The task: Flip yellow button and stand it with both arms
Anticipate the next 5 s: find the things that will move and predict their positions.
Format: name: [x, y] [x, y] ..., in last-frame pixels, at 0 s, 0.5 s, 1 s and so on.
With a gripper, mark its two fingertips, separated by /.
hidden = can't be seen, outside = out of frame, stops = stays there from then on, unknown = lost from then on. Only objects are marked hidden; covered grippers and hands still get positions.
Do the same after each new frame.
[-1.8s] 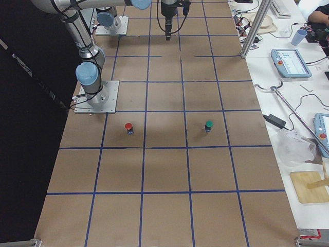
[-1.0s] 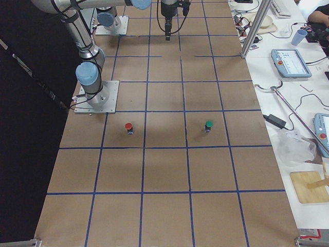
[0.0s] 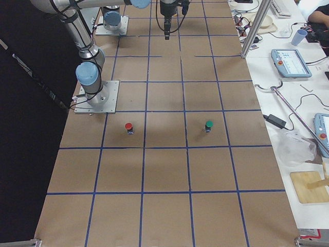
black robot gripper: [167, 39]/[167, 35] [167, 39]/[167, 35] [167, 39]/[167, 35] [167, 39]/[167, 35] [167, 40]/[167, 36] [167, 40]/[167, 37] [167, 41]/[167, 37] [166, 41]/[164, 37] [165, 39]/[162, 36] [165, 36]/[162, 33] [164, 32]/[162, 30]

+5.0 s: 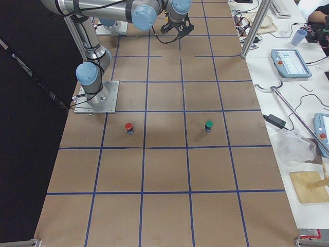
black robot gripper: [164, 32]/[162, 30] [164, 28]/[162, 26] [164, 24]/[163, 22] [164, 21]/[163, 18] [164, 18]/[163, 16] [164, 16]/[163, 14] [164, 14]/[163, 12] stops

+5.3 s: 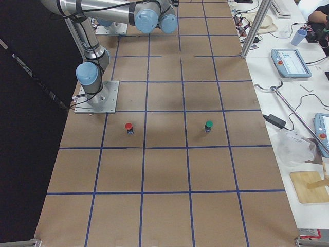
yellow push button: hidden hidden hidden hidden hidden hidden hidden [176, 103] [176, 111] [176, 121] [176, 124]
black robot gripper: [163, 12]/[163, 11] [163, 12]/[163, 10] [163, 16]/[162, 14] [162, 28]/[161, 27] [161, 41]/[160, 39] [164, 61]/[163, 59] [169, 82]/[167, 80] [173, 103]/[171, 102] [175, 115]/[173, 114] [176, 125]/[174, 123] [175, 127]/[174, 126]

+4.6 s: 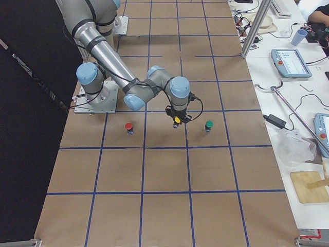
black robot gripper: [176, 126]/[174, 125] [175, 128]/[174, 126] [175, 129]/[174, 127] [176, 130]/[174, 128] [177, 131]/[175, 129] [178, 128]/[175, 125] [178, 124]/[174, 121] [176, 110]/[172, 106] [172, 89]/[169, 86] [169, 69]/[166, 65] [166, 56]/[163, 52]

